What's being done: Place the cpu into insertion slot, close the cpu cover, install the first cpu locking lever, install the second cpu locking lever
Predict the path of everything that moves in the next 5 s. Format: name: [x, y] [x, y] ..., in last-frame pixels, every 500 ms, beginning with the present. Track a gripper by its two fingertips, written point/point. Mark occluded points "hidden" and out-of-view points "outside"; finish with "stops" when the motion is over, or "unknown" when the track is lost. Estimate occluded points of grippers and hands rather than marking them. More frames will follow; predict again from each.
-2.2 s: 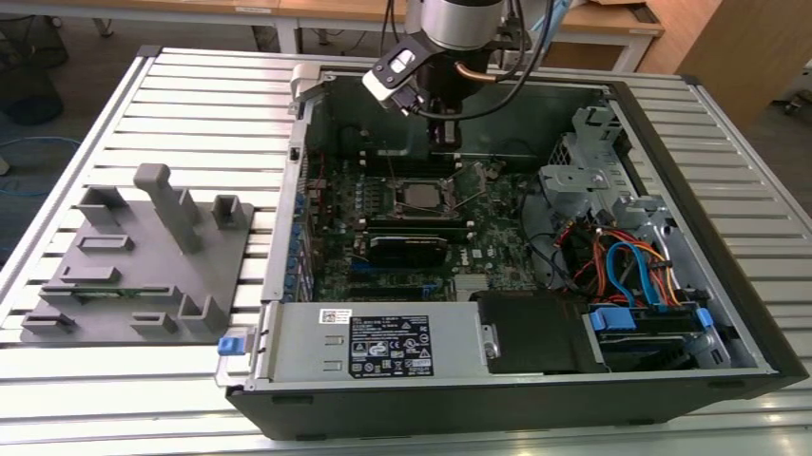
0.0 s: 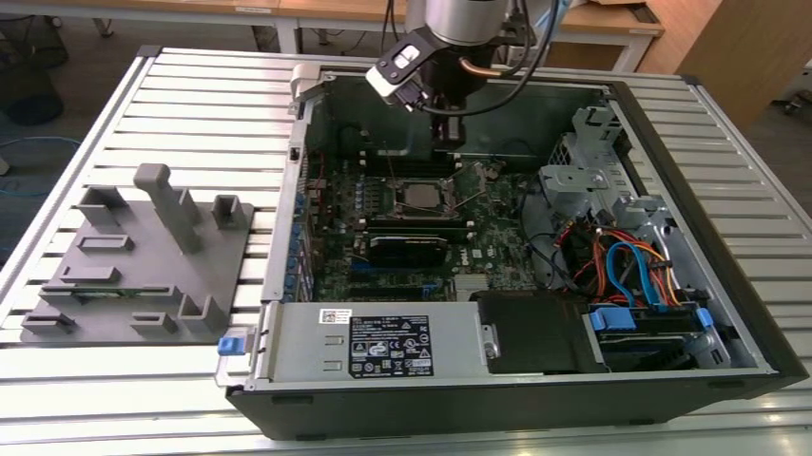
gripper: [437, 169]/[437, 169] [438, 169]/[438, 169] [438, 169]/[438, 169] [438, 169]/[438, 169] [438, 168]/[438, 168] [446, 168]/[446, 168] [457, 169]/[457, 169] [463, 171]/[463, 171] [470, 173]/[470, 173] [480, 174]/[480, 174] [488, 175]/[488, 175]

